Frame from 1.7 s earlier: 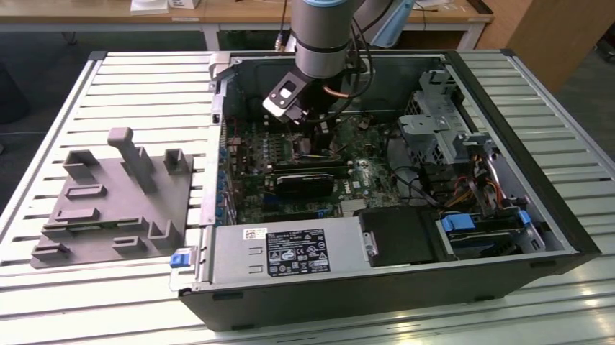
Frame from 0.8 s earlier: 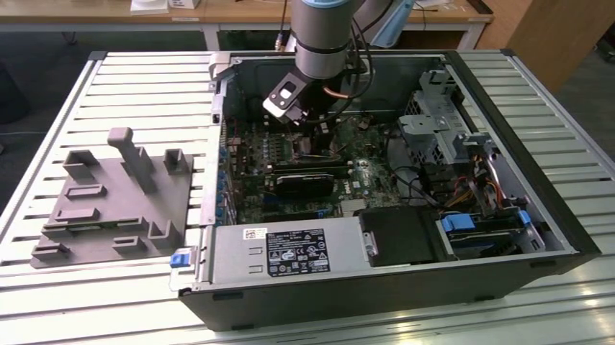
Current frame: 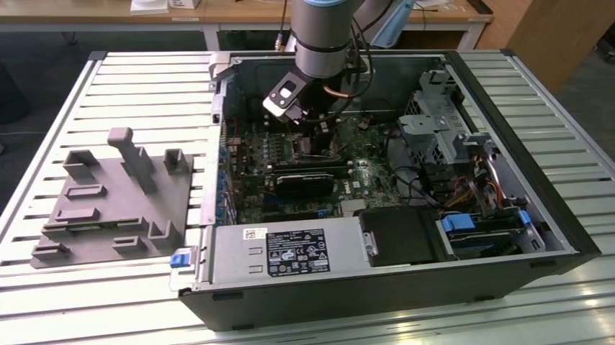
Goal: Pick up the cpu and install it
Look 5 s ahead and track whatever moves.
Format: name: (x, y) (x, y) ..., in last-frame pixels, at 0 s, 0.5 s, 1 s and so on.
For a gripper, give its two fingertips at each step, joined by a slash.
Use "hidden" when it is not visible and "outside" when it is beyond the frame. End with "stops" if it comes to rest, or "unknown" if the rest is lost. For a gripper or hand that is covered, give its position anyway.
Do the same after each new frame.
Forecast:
gripper: (314, 159)/(308, 140) (314, 159)/(308, 140) (314, 157)/(309, 138) (314, 153)/(309, 140) (313, 149)/(310, 142) (312, 145)/(312, 145) (312, 144)/(312, 144) (312, 144)/(312, 143) stops

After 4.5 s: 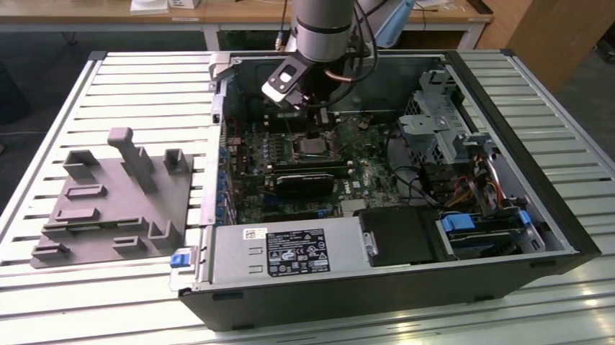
gripper: (312, 141)/(312, 141) (312, 139)/(312, 139) (312, 136)/(312, 136) (313, 133)/(313, 132) (313, 125)/(313, 125) (314, 124)/(314, 124) (314, 128)/(314, 127) (316, 128)/(316, 128) (322, 128)/(322, 127) (325, 127)/(325, 127) (328, 126)/(328, 126)

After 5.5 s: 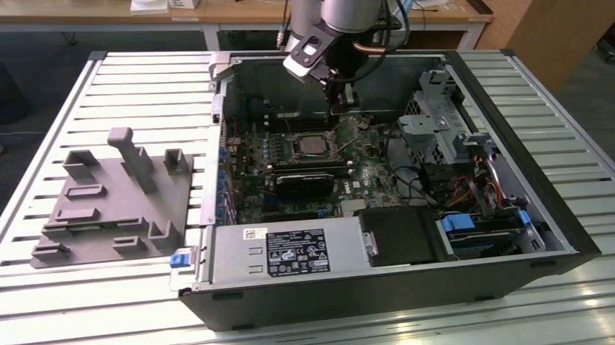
gripper: (332, 126)/(332, 126) (339, 126)/(339, 126) (344, 126)/(344, 126) (347, 127)/(347, 126) (349, 127)/(349, 127) (351, 127)/(351, 127) (353, 128)/(353, 128) (354, 128)/(354, 128) (356, 128)/(356, 128) (358, 127)/(358, 126) (362, 126)/(362, 126)

